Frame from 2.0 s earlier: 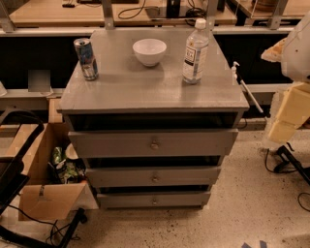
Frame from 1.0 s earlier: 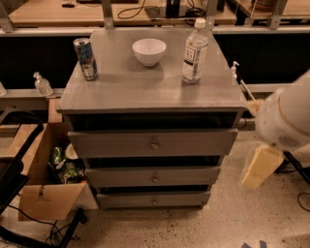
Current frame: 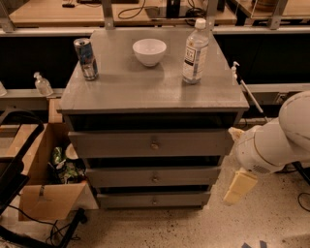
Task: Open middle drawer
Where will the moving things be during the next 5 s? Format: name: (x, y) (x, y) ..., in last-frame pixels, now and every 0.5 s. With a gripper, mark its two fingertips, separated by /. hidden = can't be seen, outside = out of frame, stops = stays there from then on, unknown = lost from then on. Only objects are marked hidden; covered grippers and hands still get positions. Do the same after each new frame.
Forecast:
robot gripper with yellow fingers: (230, 130)/(228, 202) (219, 144)/(215, 210) (209, 153)/(206, 212) (206, 151)/(207, 207) (204, 155)/(206, 210) (200, 159)/(205, 212) (196, 162)/(203, 214) (189, 159)/(197, 209) (185, 159)/(192, 202) (184, 163)/(189, 196) (187, 169)/(189, 189)

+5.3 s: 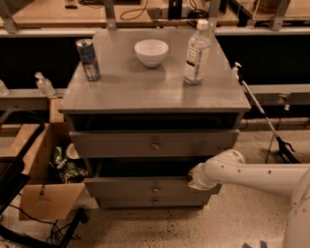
grey wooden drawer with knob: (154, 177) (153, 182) (153, 182) (153, 185) (153, 187) (153, 189) (153, 190) (153, 190) (153, 190) (153, 192) (153, 194)
robot gripper with yellow fingers: (189, 173)/(189, 184) (190, 183)/(190, 194) (190, 183)/(190, 194) (192, 187)/(191, 198) (193, 192)/(193, 203) (193, 196)/(193, 207) (193, 197)/(192, 215) (196, 183)/(198, 233) (195, 188)/(196, 227) (199, 199)/(197, 222) (201, 205)/(198, 221)

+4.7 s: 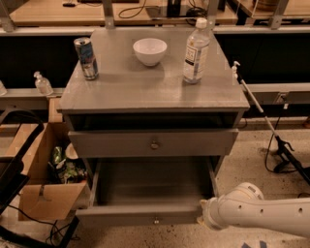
grey wooden drawer with knob: (153, 193) (153, 195) (153, 198) stops
robot gripper with yellow fingers: (201, 202)/(198, 220) (201, 206)/(199, 221) (202, 211)/(200, 225) (202, 211)/(200, 225) (202, 213)/(200, 227) (201, 214)/(199, 230) (201, 215)/(199, 231) (202, 212)/(199, 239) (204, 204)/(204, 246) (203, 208)/(202, 243) (202, 212)/(200, 238)

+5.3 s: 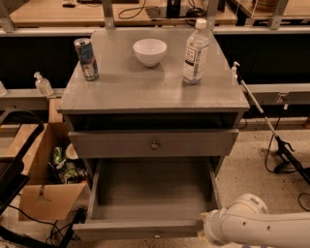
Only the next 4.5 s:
robot gripper with yellow fingers: (201, 215)/(198, 234) (201, 216)/(199, 233) (202, 216)/(200, 232) (202, 216)/(200, 232) (202, 216)/(200, 232) (202, 216)/(200, 232) (202, 216)/(202, 240) (204, 209)/(206, 246) (209, 188)/(213, 245) (213, 175)/(217, 242)

